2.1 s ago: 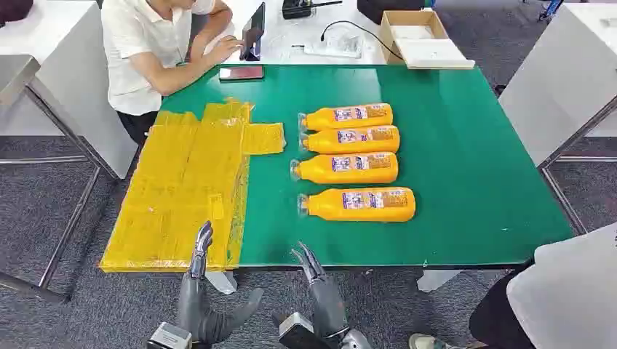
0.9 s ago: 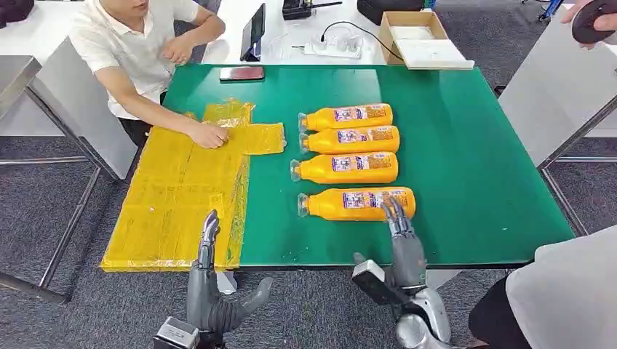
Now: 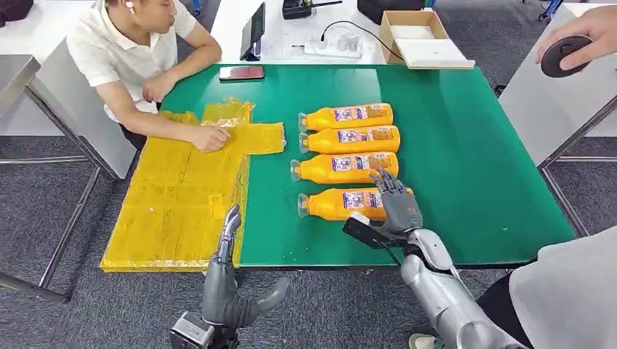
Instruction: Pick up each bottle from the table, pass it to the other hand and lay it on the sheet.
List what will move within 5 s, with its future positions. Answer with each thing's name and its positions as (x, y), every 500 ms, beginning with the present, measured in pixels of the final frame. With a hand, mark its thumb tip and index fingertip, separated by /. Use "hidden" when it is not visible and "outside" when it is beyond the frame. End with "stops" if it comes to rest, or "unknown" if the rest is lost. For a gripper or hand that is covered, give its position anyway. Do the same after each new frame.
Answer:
orange detergent bottle: (359, 204) (358, 203) (357, 202) (355, 202) (349, 203) (305, 215) (303, 215) (266, 232) (236, 249) (226, 251) (220, 246)
left robot hand: (286, 280)/(236, 206) (289, 282)/(241, 207) (292, 284)/(246, 208) (294, 285)/(249, 209) (293, 276)/(243, 206) (258, 268)/(214, 227) (256, 268)/(213, 228) (263, 271)/(219, 224) (262, 270)/(223, 218) (254, 262)/(222, 215) (250, 252)/(222, 215)
right robot hand: (353, 218)/(372, 174) (353, 217)/(370, 178) (353, 217)/(367, 182) (353, 216)/(365, 186) (353, 218)/(361, 188) (314, 249)/(321, 204) (310, 248)/(318, 204) (272, 266)/(282, 219) (241, 280)/(250, 231) (233, 290)/(241, 236) (227, 302)/(238, 235)
human hand on the right: (562, 65)/(538, 58) (570, 77)/(546, 69) (577, 90)/(553, 80) (583, 100)/(559, 89) outside outside outside outside outside outside outside

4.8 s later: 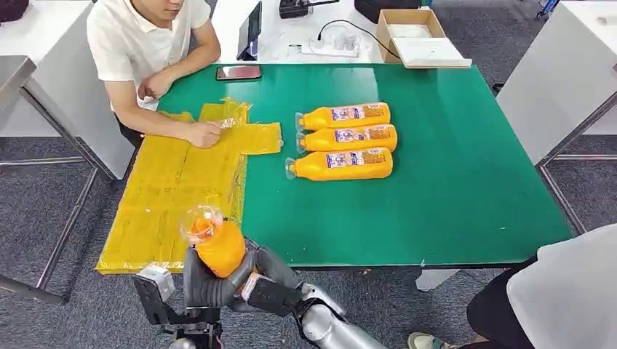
orange detergent bottle: (221, 247) (219, 246) (200, 243) (195, 237) (192, 224) (201, 213) (213, 203) (220, 205) (218, 209) stops
orange detergent bottle: (343, 165) (343, 165) (343, 165) (343, 165) (343, 165) (343, 165) (343, 165) (343, 165) (343, 165) (354, 188) (360, 210)
left robot hand: (251, 253)/(222, 216) (249, 252)/(223, 214) (231, 248)/(194, 222) (223, 244)/(179, 216) (216, 242)/(205, 196) (223, 235)/(223, 187) (233, 226)/(236, 181) (245, 216)/(247, 184) (249, 217)/(244, 182) (244, 213)/(215, 155) (233, 224)/(179, 157)
right robot hand: (228, 302)/(239, 239) (225, 303)/(237, 229) (309, 260)/(345, 191) (390, 266)/(456, 195) (398, 261)/(467, 189) (387, 260)/(447, 185) (375, 260)/(425, 184) (369, 260)/(415, 185) (366, 263)/(411, 187) (365, 263)/(412, 189) (340, 255)/(381, 194)
human hand (seated person's right) on the left: (214, 125)/(222, 129) (216, 124)/(223, 128) (220, 104)/(228, 108) (222, 100)/(230, 104) (222, 101)/(230, 104) (223, 102)/(230, 104) (223, 102)/(231, 105) (233, 98)/(241, 102) (288, 145)/(293, 156) (311, 176)/(315, 191) (293, 185)/(295, 208)
middle human hand (seated person's left): (141, 87)/(144, 97) (140, 84)/(143, 95) (141, 79)/(140, 91) (143, 79)/(141, 91) (147, 82)/(146, 95) (150, 81)/(147, 92) (152, 79)/(148, 89) (156, 80)/(152, 90) (163, 78)/(162, 90) (170, 79)/(168, 90) (166, 81)/(163, 93)
human hand on the right: outside outside outside (569, 164)/(531, 171) (536, 147)/(497, 154) (544, 132)/(502, 140) (565, 118)/(519, 128) (599, 108)/(559, 116) outside (614, 58)/(608, 39) (609, 51)/(605, 25)

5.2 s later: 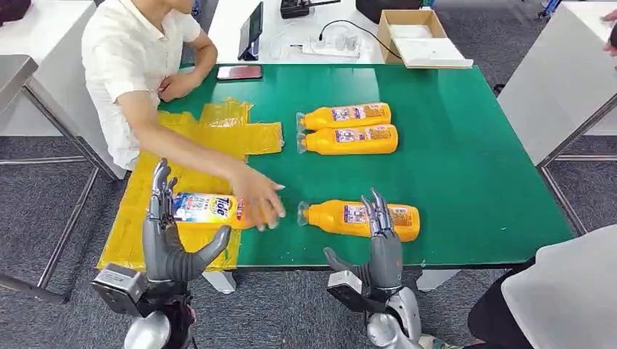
orange detergent bottle: (217, 210) (210, 139) (212, 120) (214, 101) stops
orange detergent bottle: (362, 219) (362, 219) (361, 218) (361, 218) (356, 212) (353, 207) (351, 204) (353, 202) (356, 192) (331, 195) (282, 223)
left robot hand: (228, 229)/(165, 161) (231, 237)/(166, 169) (235, 239)/(173, 170) (238, 240)/(180, 171) (245, 239)/(194, 166) (249, 241)/(202, 166) (252, 242)/(208, 168) (244, 237)/(194, 171) (238, 238)/(185, 186) (254, 255)/(213, 206) (267, 266)/(229, 206)
right robot hand: (327, 251)/(365, 197) (353, 238)/(373, 188) (362, 239)/(384, 192) (371, 240)/(395, 196) (369, 234)/(389, 188) (369, 229)/(384, 189) (369, 226)/(380, 190) (370, 225)/(383, 193) (370, 222)/(387, 191) (350, 228)/(364, 187) (317, 249)/(322, 198)
human hand (seated person's right) on the left: (283, 187)/(283, 213) (237, 133)/(244, 148) (241, 128)/(249, 137) (246, 122)/(254, 127) (247, 123)/(255, 127) (246, 124)/(253, 128) (245, 125)/(253, 129) (244, 129)/(252, 133) (245, 131)/(253, 136) (248, 126)/(256, 131) (249, 126)/(256, 131)
middle human hand (seated person's left): (164, 82)/(160, 94) (161, 79)/(158, 92) (160, 78)/(157, 91) (159, 77)/(155, 90) (163, 84)/(159, 98) (164, 85)/(160, 100) (164, 85)/(161, 100) (162, 86)/(158, 98) (158, 79)/(151, 87) (156, 70)/(150, 79) (151, 76)/(146, 86)
human hand on the right: (606, 47)/(603, 18) (611, 28)/(588, 15) (587, 44)/(566, 34) (563, 60)/(544, 53) (554, 74)/(542, 60) (554, 65)/(539, 57) (569, 51)/(556, 37) (597, 30)/(580, 15) (606, 21)/(575, 24) outside outside

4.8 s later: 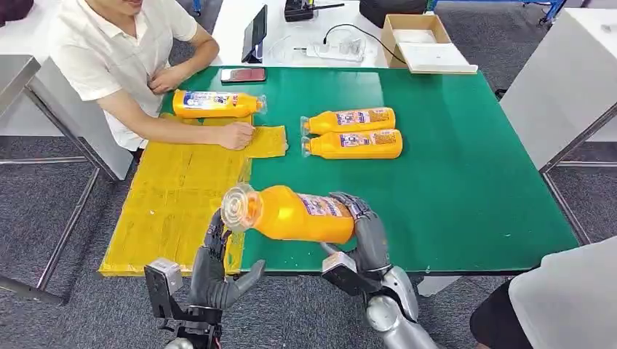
orange detergent bottle: (293, 215) (265, 235) (263, 239) (266, 245) (237, 244) (200, 243) (183, 244) (181, 244) (189, 229) (198, 219) (208, 216)
left robot hand: (261, 262)/(223, 209) (276, 273)/(239, 201) (275, 277)/(240, 202) (283, 287)/(257, 213) (270, 273)/(241, 209) (253, 254)/(217, 202) (241, 248)/(217, 207) (235, 248)/(228, 216) (240, 237)/(223, 204) (238, 233)/(218, 197) (224, 238)/(214, 194)
right robot hand: (323, 244)/(332, 194) (308, 256)/(308, 205) (306, 261)/(305, 209) (304, 259)/(306, 204) (280, 266)/(284, 209) (250, 275)/(255, 218) (238, 279)/(243, 222) (240, 284)/(244, 223) (248, 304)/(247, 229) (260, 312)/(258, 229) (278, 301)/(282, 220)
middle human hand (seated person's left): (155, 76)/(151, 88) (146, 75)/(139, 84) (147, 79)/(141, 88) (156, 80)/(151, 89) (156, 79)/(152, 89) (153, 78)/(150, 90) (152, 76)/(148, 86) stops

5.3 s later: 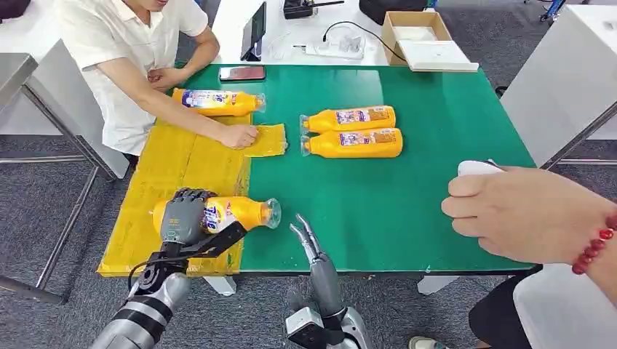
orange detergent bottle: (214, 215) (210, 204) (216, 205) (218, 206) (215, 195) (209, 167) (204, 143) (204, 136) (203, 129) stops
orange detergent bottle: (351, 141) (351, 141) (351, 141) (356, 163) (360, 186) (363, 201) (364, 214) (363, 212) (362, 210) (361, 208) (359, 204)
left robot hand: (216, 241)/(212, 193) (222, 217)/(212, 179) (237, 218)/(228, 175) (213, 208)/(195, 166) (192, 204)/(160, 163) (194, 216)/(139, 174) (198, 226)/(127, 182) (215, 227)/(150, 177) (232, 229)/(173, 172) (245, 230)/(190, 168) (251, 231)/(198, 168)
right robot hand: (289, 294)/(297, 215) (292, 290)/(296, 214) (296, 284)/(301, 213) (326, 284)/(339, 208) (354, 275)/(376, 201) (370, 253)/(401, 194) (383, 234)/(418, 188) (377, 231)/(403, 185) (371, 229)/(389, 183) (366, 226)/(379, 181) (363, 221)/(376, 182)
human hand (seated person's right) on the left: (252, 127)/(259, 132) (250, 129)/(258, 134) (250, 127)/(257, 132) (288, 152)/(291, 163) (302, 166)/(303, 180) (266, 151)/(270, 165) (233, 142)/(238, 155) (212, 155)/(215, 168) (191, 167)/(191, 182) (179, 175)/(179, 190) (181, 177)/(181, 190)
middle human hand (seated person's left): (153, 72)/(150, 83) (155, 74)/(151, 85) (158, 74)/(154, 86) outside outside outside (159, 78)/(155, 88) (153, 80)/(150, 91) (147, 82)/(145, 94) (145, 85)/(143, 98) (147, 90)/(146, 103)
human hand on the right: (497, 169)/(450, 186) (562, 140)/(516, 151) (608, 108)/(588, 116) outside outside outside (602, 32)/(574, 23) (582, 55)/(556, 44) (561, 77)/(538, 65) (554, 87)/(533, 75) (575, 79)/(553, 66)

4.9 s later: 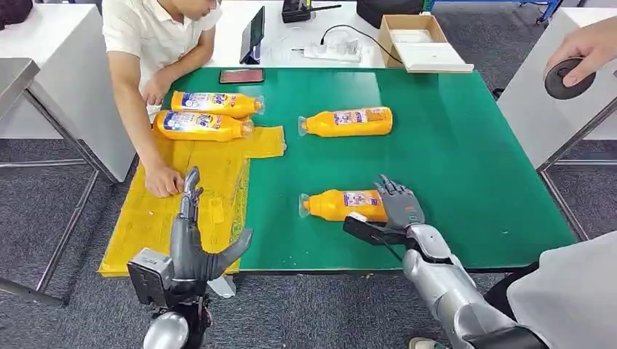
orange detergent bottle: (360, 205) (359, 198) (316, 205) (274, 213) (246, 223) (223, 242) (201, 233) (179, 224) (173, 218) (192, 215) (203, 214)
left robot hand: (250, 230)/(196, 168) (256, 232)/(207, 170) (261, 245)/(212, 188) (265, 257)/(216, 206) (266, 259)/(217, 212) (267, 254)/(225, 193) (247, 242)/(211, 196) (227, 231)/(197, 199) (214, 227)/(192, 199) (210, 234)/(199, 193) (208, 238)/(203, 190)
right robot hand: (363, 224)/(376, 181) (362, 211)/(375, 183) (328, 226)/(338, 188) (294, 241)/(301, 194) (264, 257)/(268, 207) (247, 273)/(242, 220) (242, 286)/(238, 220) (238, 299)/(234, 221) (241, 303)/(236, 219) (254, 295)/(246, 213) (262, 290)/(253, 210)
human hand (seated person's right) on the left: (181, 177)/(181, 190) (182, 177)/(182, 190) (181, 177)/(181, 189) (181, 176)/(181, 188) (181, 175)/(181, 188) (180, 175)/(179, 188) (179, 175)/(177, 188) (177, 175)/(175, 188) (170, 172)/(167, 184) (154, 163)/(151, 174) (145, 157)/(141, 169)
human hand on the right: (566, 81)/(546, 71) (612, 71)/(583, 46) outside outside outside outside outside outside outside outside (501, 195)/(452, 216)

